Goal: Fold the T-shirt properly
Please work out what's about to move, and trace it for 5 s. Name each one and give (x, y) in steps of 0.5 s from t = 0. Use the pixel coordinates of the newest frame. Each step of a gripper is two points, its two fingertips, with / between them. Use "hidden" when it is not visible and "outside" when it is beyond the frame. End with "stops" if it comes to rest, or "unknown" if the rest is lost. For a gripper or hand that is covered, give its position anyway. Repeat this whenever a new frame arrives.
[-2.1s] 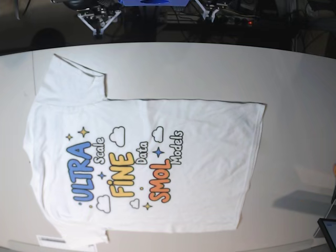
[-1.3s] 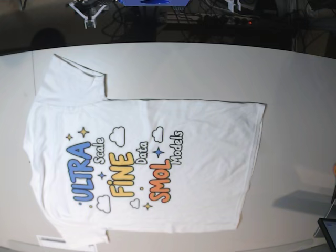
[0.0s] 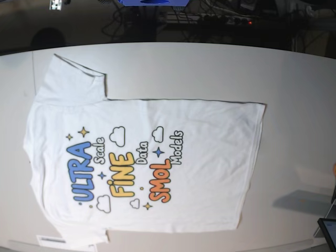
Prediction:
robot's left gripper: outside (284, 12)/(284, 12) (310, 64)/(310, 64) (319, 82)/(318, 82) (313, 77)/(312, 77) (312, 76)/(312, 76) (312, 76)/(312, 76) (310, 73)/(310, 73) (310, 72)/(310, 72) (304, 84)/(290, 88) (282, 95)/(271, 103)
robot's right gripper: (66, 3)/(66, 3) (58, 32)/(57, 32) (55, 76)/(54, 76) (55, 77)/(42, 74) (50, 64)/(40, 57) (54, 66)/(42, 60) (68, 68)/(59, 65) (69, 72)/(59, 69) (62, 74)/(61, 73) (62, 73)/(62, 73) (63, 70)/(63, 70)

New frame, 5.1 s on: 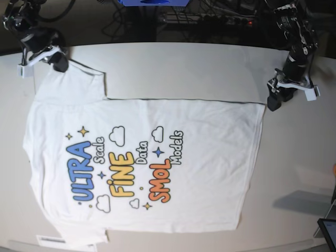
robot's left gripper: (280, 98)/(269, 106) (258, 110)/(247, 116) (254, 114)/(246, 120) (255, 103)/(247, 107) (253, 101)/(248, 105) (257, 101)/(254, 106) (266, 73)/(263, 82) (295, 76)/(287, 86) (274, 88)/(267, 99) (271, 103)/(265, 114) (250, 106)/(244, 116)

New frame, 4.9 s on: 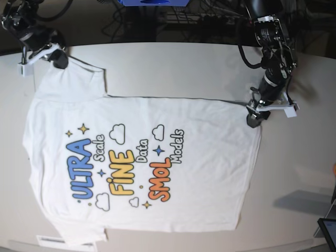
white printed T-shirt: (133, 157) (133, 157) (133, 157) (133, 157) (133, 157) (133, 157) (135, 150) (144, 136) (141, 130) (144, 125) (143, 128)
robot's left gripper: (252, 109)/(246, 119) (251, 105)/(244, 114) (257, 88)/(252, 98) (258, 102)/(255, 113) (246, 110)/(241, 121) (241, 112)/(241, 112) (244, 100)/(244, 100) (253, 78)/(253, 78) (251, 69)/(250, 69) (257, 66)/(257, 66) (254, 81)/(253, 81)
robot's right gripper: (63, 67)/(63, 67) (63, 67)/(63, 67) (63, 67)/(63, 67) (63, 68)/(63, 68) (63, 69)/(63, 69) (63, 69)/(63, 68) (57, 64)/(56, 63) (52, 68)/(51, 68) (41, 57)/(40, 57) (38, 56)/(38, 56) (36, 67)/(35, 67)

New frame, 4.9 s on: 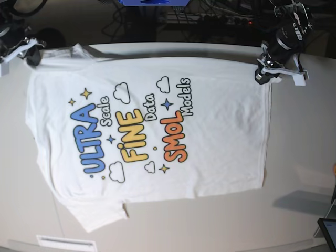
white printed T-shirt: (143, 128) (143, 131) (144, 141) (145, 144) (146, 146) (147, 148) stops
robot's left gripper: (254, 79)/(254, 79) (254, 87)/(254, 87) (256, 100)/(256, 100) (261, 104)/(261, 104) (259, 111)/(259, 112) (258, 117)/(258, 118) (258, 128)/(258, 129) (261, 136)/(259, 143) (274, 152)/(267, 168) (275, 145)/(271, 146) (267, 135)/(267, 135)
robot's right gripper: (36, 63)/(35, 63) (37, 81)/(36, 81) (30, 97)/(30, 96) (37, 112)/(37, 111) (38, 118)/(38, 118) (49, 122)/(49, 122) (51, 127)/(50, 127) (54, 134)/(45, 131) (53, 138)/(42, 137) (55, 117)/(54, 118) (65, 108)/(64, 108)

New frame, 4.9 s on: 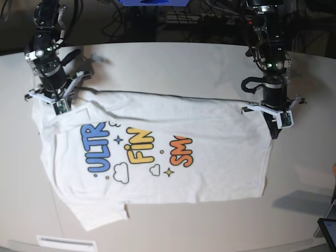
white printed T-shirt: (146, 149) (147, 149) (148, 148) (148, 144) (143, 140) (143, 138) (143, 136) (143, 136) (142, 135) (145, 130) (146, 121)
robot's left gripper: (270, 134)/(270, 134) (264, 125)/(264, 125) (269, 112)/(269, 112) (268, 99)/(268, 99) (277, 111)/(277, 111) (260, 111)/(260, 111) (265, 91)/(265, 91) (285, 106)/(268, 109) (254, 112)/(241, 115) (256, 94)/(244, 95) (260, 80)/(247, 80)
robot's right gripper: (67, 110)/(66, 110) (66, 107)/(65, 107) (67, 101)/(67, 101) (68, 92)/(67, 92) (59, 88)/(59, 88) (59, 88)/(59, 88) (58, 86)/(58, 86) (58, 85)/(58, 85) (58, 85)/(58, 85) (55, 83)/(55, 83) (52, 72)/(52, 72)

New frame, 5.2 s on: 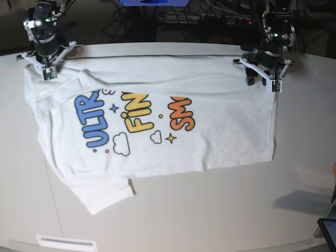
white printed T-shirt: (146, 117) (143, 114) (144, 113) (144, 113) (144, 113) (144, 113) (143, 112) (140, 111) stops
robot's left gripper: (260, 77)/(247, 77) (260, 82)/(248, 82) (260, 79)/(247, 79) (264, 89)/(250, 89) (270, 88)/(257, 88) (270, 88)/(256, 88) (270, 87)/(257, 88) (268, 86)/(255, 87) (253, 88)/(241, 88) (261, 90)/(249, 90) (268, 97)/(255, 96)
robot's right gripper: (54, 70)/(54, 70) (56, 61)/(56, 61) (56, 64)/(55, 64) (56, 72)/(54, 73) (79, 59)/(76, 60) (100, 53)/(93, 57) (93, 56)/(83, 63) (96, 50)/(82, 59) (67, 67)/(51, 72) (70, 67)/(54, 72) (83, 65)/(68, 72)

